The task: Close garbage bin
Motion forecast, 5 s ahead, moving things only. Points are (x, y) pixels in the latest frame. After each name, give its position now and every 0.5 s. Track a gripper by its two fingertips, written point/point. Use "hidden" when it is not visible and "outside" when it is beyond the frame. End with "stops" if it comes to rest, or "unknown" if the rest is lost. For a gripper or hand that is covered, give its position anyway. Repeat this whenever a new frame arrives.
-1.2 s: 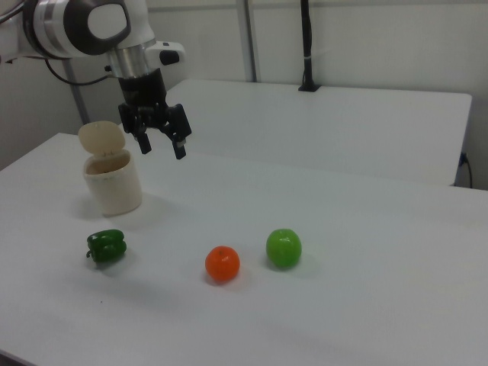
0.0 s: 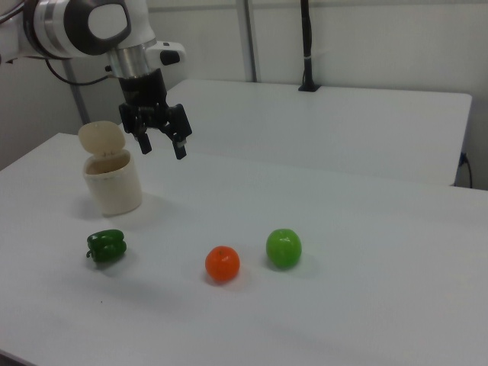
cream garbage bin lid: (101, 138) (101, 138) (101, 138) (101, 138) (101, 138) (101, 138) (101, 138) (101, 138) (102, 141) (102, 143) (104, 149)
gripper: (182, 157)/(150, 153) (177, 160)/(157, 158) (167, 161)/(167, 161) (174, 142)/(173, 142) (145, 112)/(145, 112) (120, 105)/(120, 105) (101, 104)/(101, 104) (98, 107)/(97, 107) (97, 122)/(97, 122) (98, 132)/(98, 132) (102, 144)/(102, 145)

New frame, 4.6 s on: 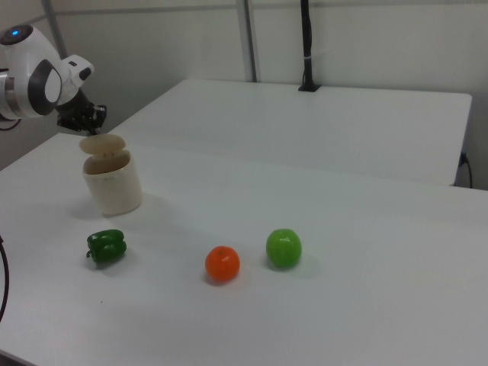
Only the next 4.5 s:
cream garbage bin lid: (102, 144) (104, 151) (106, 157) (107, 161) stops
gripper: (98, 134)/(98, 134) (103, 148)/(103, 148) (106, 160)/(106, 160) (108, 167)/(107, 167) (108, 168)/(108, 168) (108, 168)/(108, 168) (107, 157)/(107, 157) (133, 155)/(132, 155) (157, 166)/(156, 166) (163, 166)/(150, 164)

